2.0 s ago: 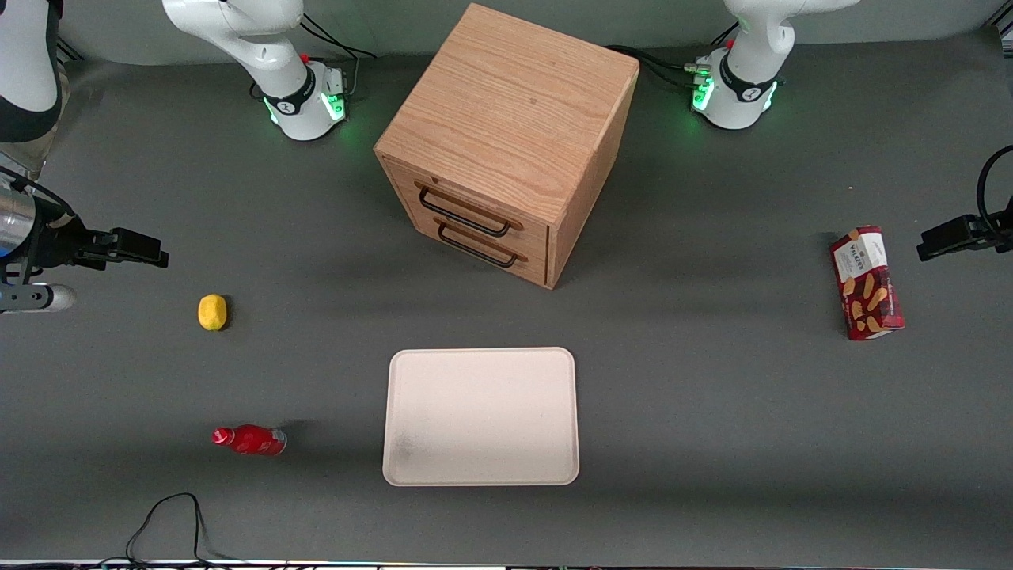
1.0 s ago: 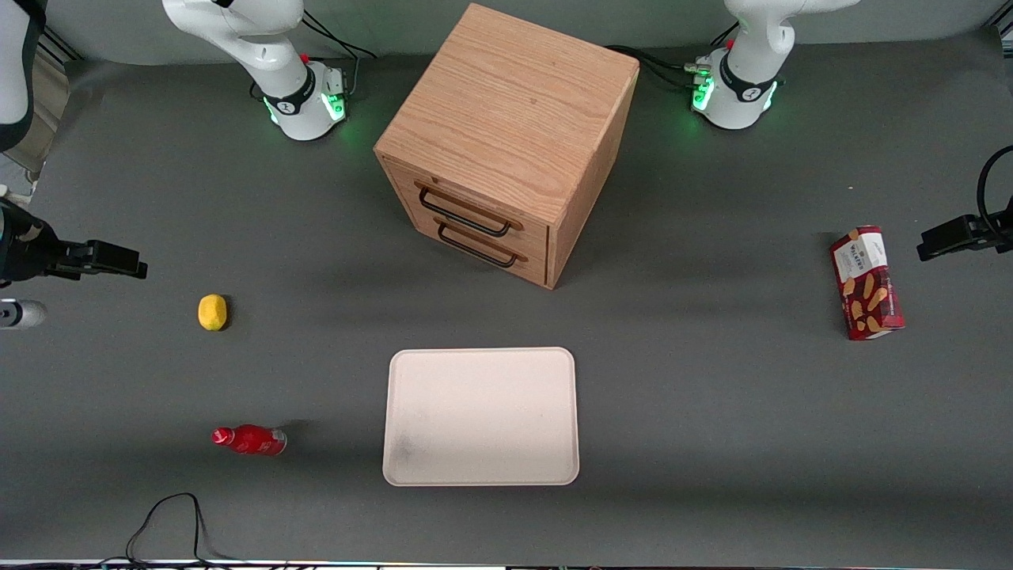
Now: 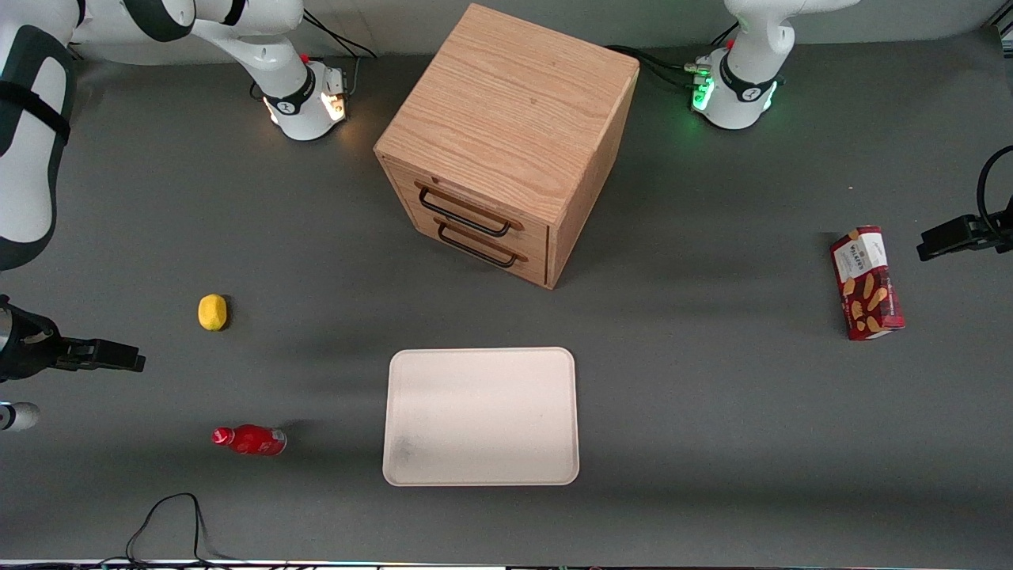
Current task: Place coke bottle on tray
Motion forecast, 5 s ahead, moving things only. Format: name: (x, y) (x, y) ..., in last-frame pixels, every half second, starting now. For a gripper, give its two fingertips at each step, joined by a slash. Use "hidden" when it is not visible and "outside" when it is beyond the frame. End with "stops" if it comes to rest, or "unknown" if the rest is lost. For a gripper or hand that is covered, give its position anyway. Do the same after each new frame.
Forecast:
red coke bottle: (252, 440) (252, 440) (252, 440) (252, 440) (252, 440) (252, 440) (239, 426) (197, 377) (155, 328) (154, 307) (245, 344)
left gripper: (144, 366)/(138, 353) (183, 392)/(179, 380) (217, 421)/(214, 410) (252, 438)/(251, 429) (254, 435)/(253, 425) (248, 430)/(246, 421) (228, 414)/(226, 406) (180, 364)/(176, 353) (132, 313)/(126, 301) (128, 290)/(123, 277) (225, 331)/(221, 322)

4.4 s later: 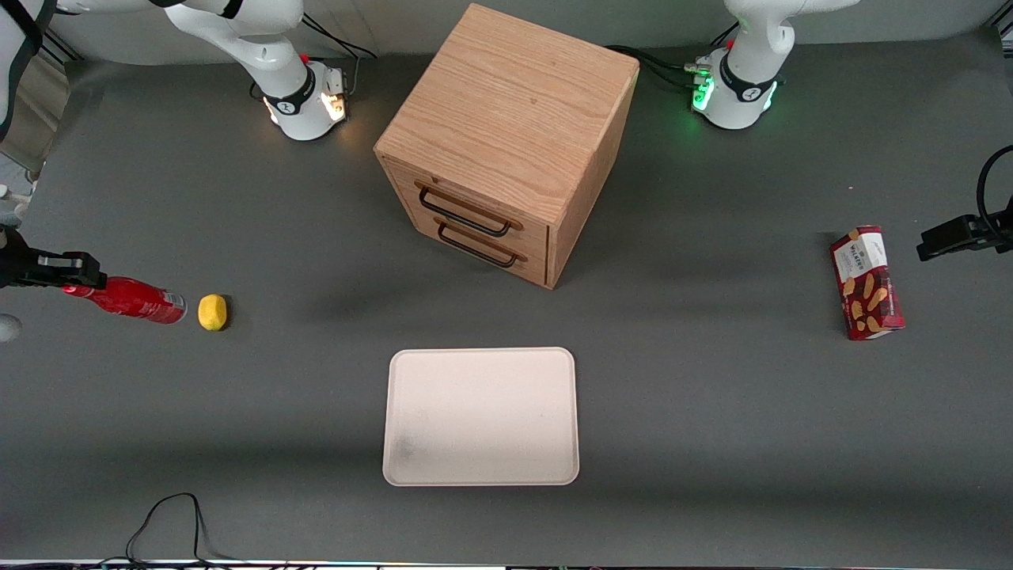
red coke bottle: (131, 299) (210, 325) (336, 396) (381, 434) (394, 443) (404, 450) (407, 452) (409, 456) stops
left gripper: (104, 282)/(98, 268) (187, 310)/(184, 301) (322, 386)/(319, 378) (373, 423)/(375, 415) (393, 427)/(394, 418) (409, 428)/(411, 418) (415, 428)/(417, 417) (417, 432)/(419, 420) (421, 437)/(424, 423) (420, 437)/(423, 423) (397, 425)/(399, 412)

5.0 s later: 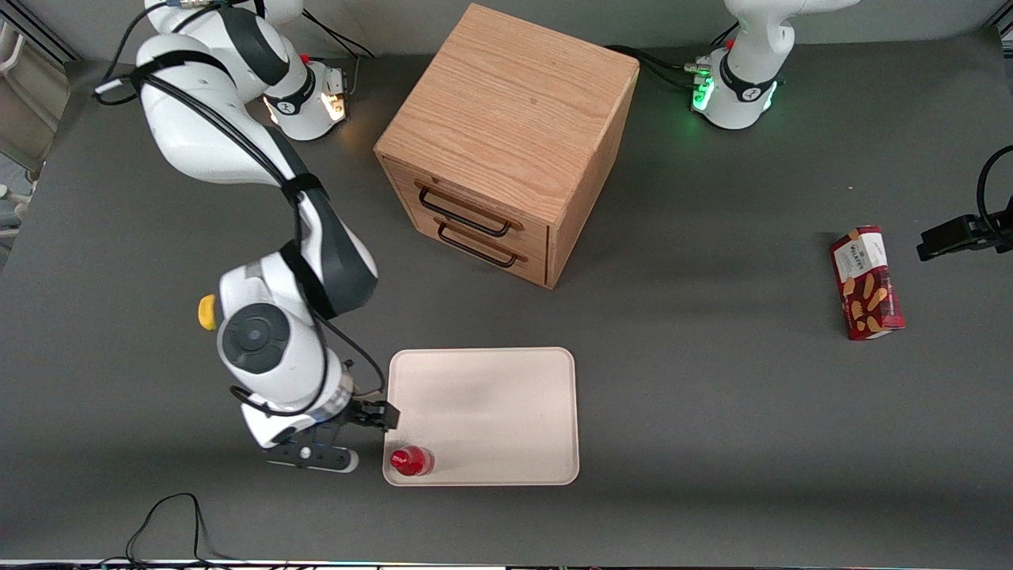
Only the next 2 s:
left gripper: (396, 424)/(397, 412) (283, 364)/(284, 351) (191, 258)/(187, 241) (182, 236)/(174, 217) (194, 230)/(186, 211)

